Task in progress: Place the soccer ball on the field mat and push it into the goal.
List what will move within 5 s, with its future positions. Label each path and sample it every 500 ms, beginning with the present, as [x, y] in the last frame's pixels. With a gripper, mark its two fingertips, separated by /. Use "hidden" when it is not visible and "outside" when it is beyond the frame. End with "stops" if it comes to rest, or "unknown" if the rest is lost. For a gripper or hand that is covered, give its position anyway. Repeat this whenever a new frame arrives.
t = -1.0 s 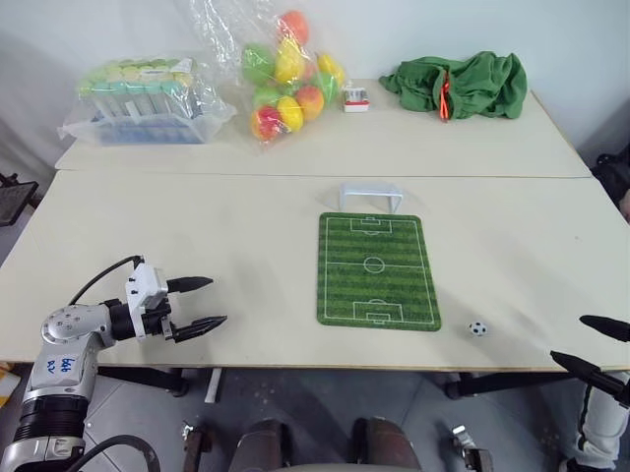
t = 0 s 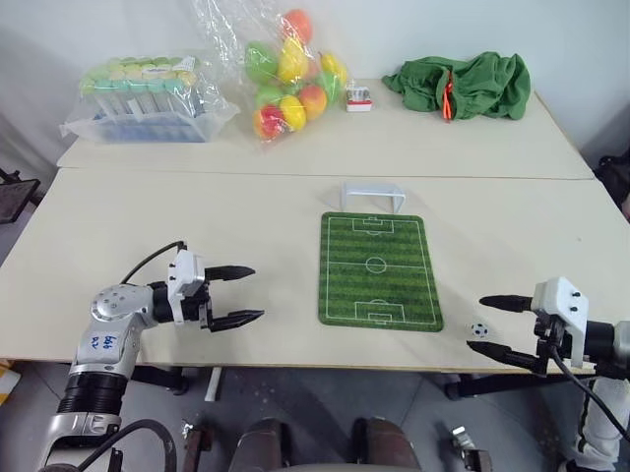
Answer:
small black and white soccer ball: [478, 329] [449, 323] [412, 314] [375, 306] [373, 317] [376, 318] [378, 320] [377, 331] [375, 316] [372, 297] [370, 268]
left gripper: [255, 271]/[264, 312] [262, 276]/[269, 317] [267, 278]/[274, 322] [272, 281]/[279, 326] [271, 284]/[277, 329] [270, 280]/[277, 325] [269, 277]/[277, 322] stops
right gripper: [479, 301]/[467, 342] [448, 302]/[439, 336] [408, 300]/[405, 325] [369, 298]/[371, 315] [367, 303]/[370, 328] [368, 298]/[372, 332] [369, 292]/[374, 336] [367, 280]/[372, 327] [371, 279]/[375, 313] [373, 279]/[374, 297] [383, 249]/[383, 253]

